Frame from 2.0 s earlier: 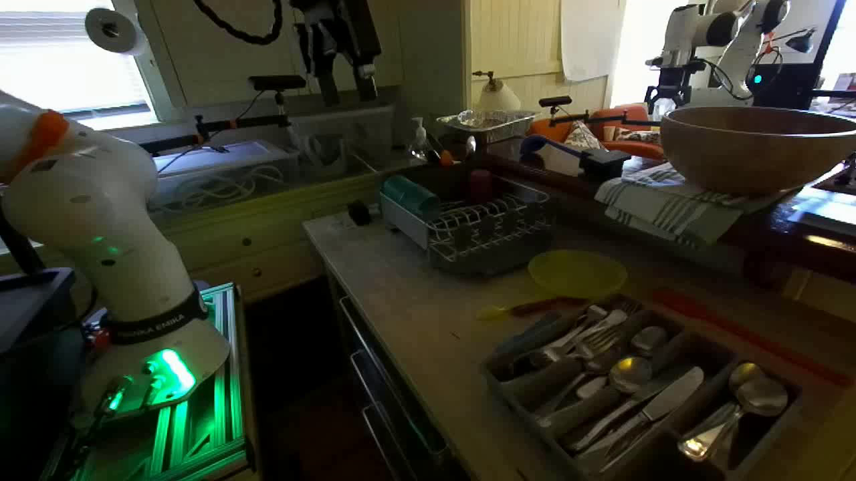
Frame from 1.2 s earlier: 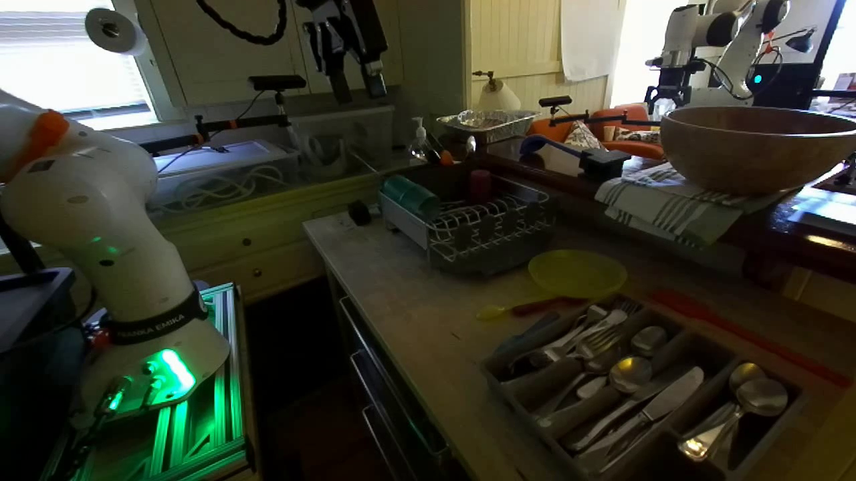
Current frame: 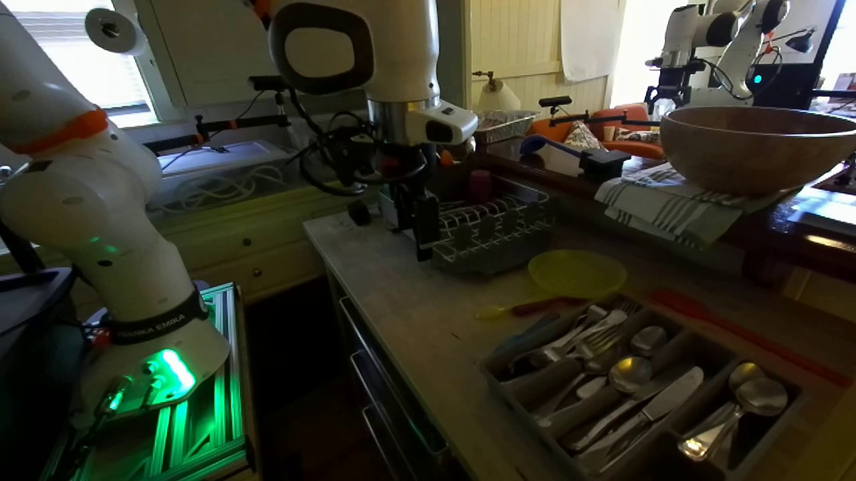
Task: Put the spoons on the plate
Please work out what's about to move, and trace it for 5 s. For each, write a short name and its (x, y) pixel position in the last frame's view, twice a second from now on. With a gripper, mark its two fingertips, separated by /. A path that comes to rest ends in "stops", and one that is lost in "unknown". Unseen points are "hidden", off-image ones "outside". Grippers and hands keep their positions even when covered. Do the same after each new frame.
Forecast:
yellow-green plastic spoon: (515, 307) (515, 307) (515, 307) (515, 307) (514, 306) (514, 305) (515, 304) (513, 303) (504, 303) (499, 294) (501, 275)
gripper: (425, 259)/(406, 231) (442, 263)/(424, 237) (465, 310)/(449, 279) (487, 312)/(471, 282) (510, 312)/(490, 283) (515, 317)/(499, 295) (517, 306)/(511, 299) (515, 307)/(511, 302) (498, 315)/(494, 310) (485, 311)/(481, 306) (485, 288)/(480, 283)

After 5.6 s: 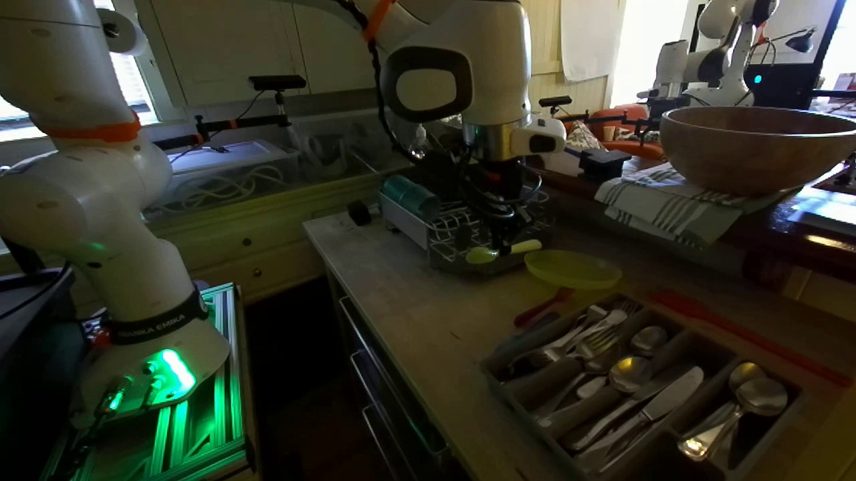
yellow-green plastic spoon: (503, 251) (529, 251) (548, 255) (558, 263) (568, 271) (571, 275) stops
gripper: (504, 255)/(499, 251) (529, 249)/(524, 246) (554, 258)/(549, 254) (567, 265)/(562, 262) (572, 269)/(566, 264) (585, 271)/(563, 251) (573, 283)/(548, 255) (538, 298)/(515, 270) (534, 315)/(509, 288) (529, 312)/(515, 295) (530, 309)/(509, 286)

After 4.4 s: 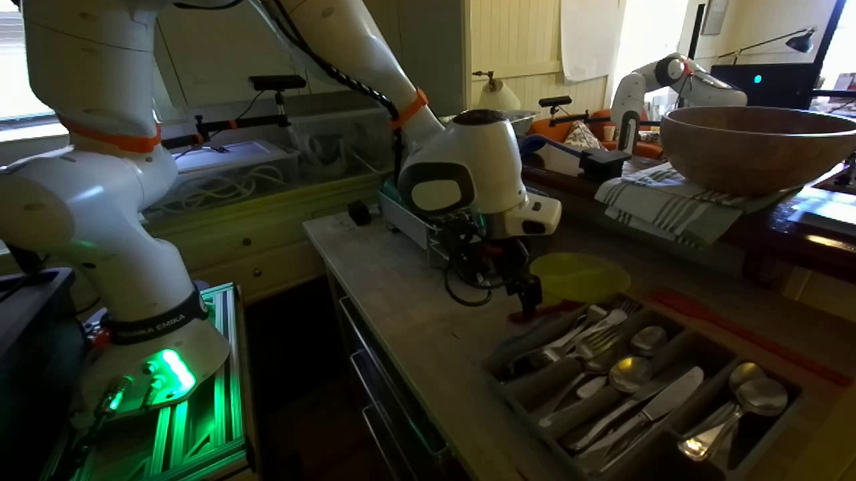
red plastic spoon: (544, 310) (543, 309) (543, 309) (538, 308) (523, 306) (508, 304) (505, 297) (521, 281) (538, 265) (553, 274) (566, 278)
gripper: (530, 313)/(513, 294) (529, 309)/(511, 289) (534, 313)/(511, 285) (530, 322)/(515, 300) (528, 317)/(523, 309) (497, 311)/(491, 302) (480, 309)/(473, 300) (494, 284)/(486, 277) (516, 275)/(508, 268) (535, 284)/(528, 277) (548, 289)/(541, 281)

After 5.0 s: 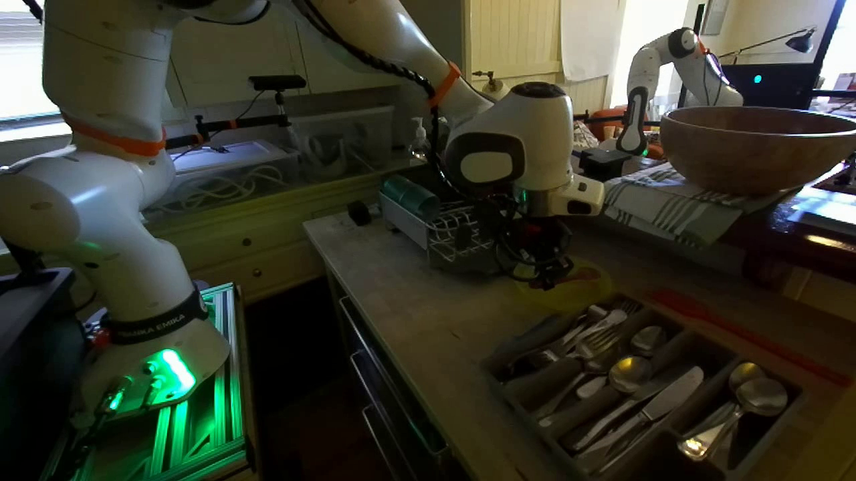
blue plastic knife: (527, 333) (527, 333) (527, 333) (527, 333) (527, 333) (527, 333) (522, 333) (518, 330) (518, 330) (513, 328) (511, 325)
gripper: (548, 289)/(541, 281) (566, 289)/(545, 267) (558, 298)/(529, 271) (531, 318)/(500, 290) (525, 328)/(493, 302) (531, 333)/(497, 309) (529, 336)/(497, 310) (523, 332)/(492, 304) (527, 332)/(496, 306) (524, 328)/(508, 314) (519, 323)/(514, 318)

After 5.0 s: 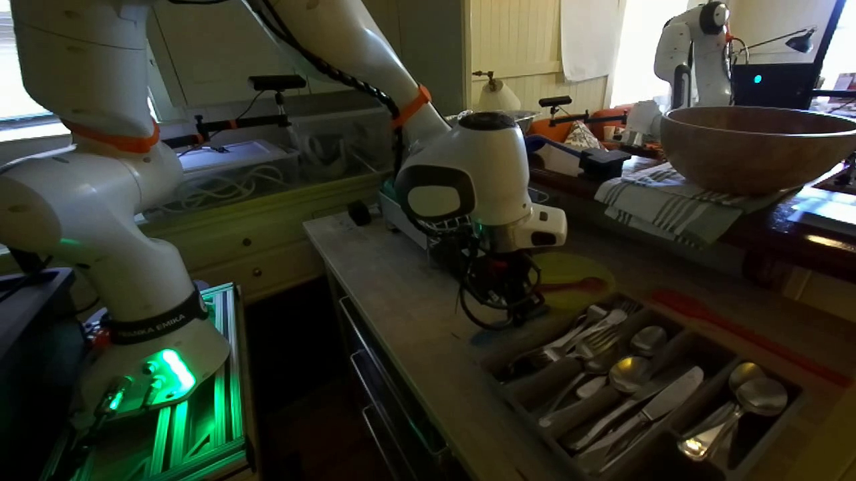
blue plastic knife: (511, 325) (506, 301) (518, 277) (533, 254) (541, 247) (547, 250) (552, 255) (558, 260) (562, 267) stops
gripper: (519, 323)/(514, 318) (515, 304)/(509, 300) (526, 280)/(521, 276) (543, 256)/(538, 251) (550, 249)/(547, 245) (555, 252)/(553, 247) (560, 257)/(557, 252) (563, 257)/(561, 252) (567, 265)/(565, 260) (578, 266)/(568, 247) (586, 258)/(570, 230)

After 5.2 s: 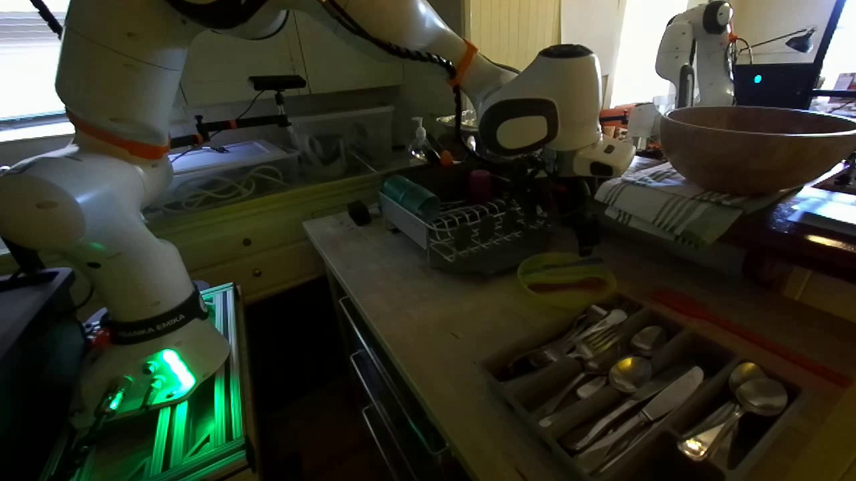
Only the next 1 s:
gripper: (586, 255)/(567, 228) (577, 244)/(550, 223) (548, 238)/(518, 219)

